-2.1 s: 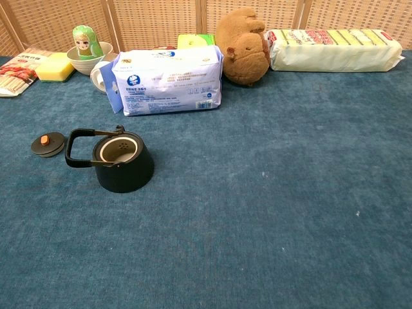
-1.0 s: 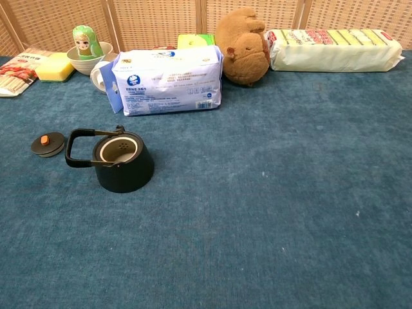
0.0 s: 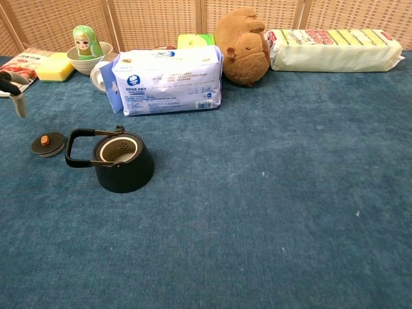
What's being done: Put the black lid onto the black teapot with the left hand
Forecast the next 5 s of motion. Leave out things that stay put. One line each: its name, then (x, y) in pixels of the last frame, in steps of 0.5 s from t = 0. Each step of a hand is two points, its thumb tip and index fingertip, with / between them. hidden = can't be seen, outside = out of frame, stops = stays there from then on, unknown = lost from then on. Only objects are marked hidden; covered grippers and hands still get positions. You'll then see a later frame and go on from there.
black lid with orange knob: (48, 144) (48, 144) (48, 144) (48, 144) (48, 144) (48, 144) (45, 140) (47, 117) (83, 84) (115, 98) (126, 125)
left robot hand: (0, 147)/(23, 117) (18, 149)/(48, 118) (32, 157)/(61, 127) (38, 160)/(66, 130) (38, 160)/(67, 132) (38, 159)/(66, 134) (35, 154)/(62, 132) (35, 131)/(65, 108) (70, 98)/(102, 75) (101, 112)/(136, 92) (110, 138)/(147, 120)

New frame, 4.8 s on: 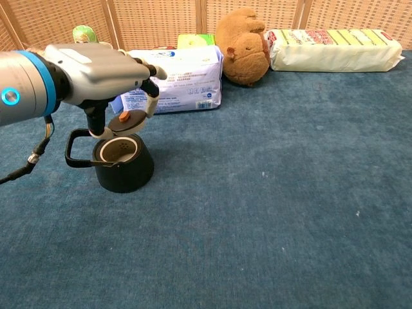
black lid with orange knob: (127, 122) (124, 130) (122, 138) (125, 140) (122, 144) (120, 146) stops
left robot hand: (112, 135)/(149, 117) (108, 143)/(145, 125) (106, 151)/(143, 133) (109, 152)/(146, 136) (108, 154)/(149, 132) (117, 141)/(159, 113) (128, 132)/(167, 104) (137, 135)/(173, 109) (130, 139)/(166, 113) (124, 136)/(160, 109) (95, 110)/(144, 52)

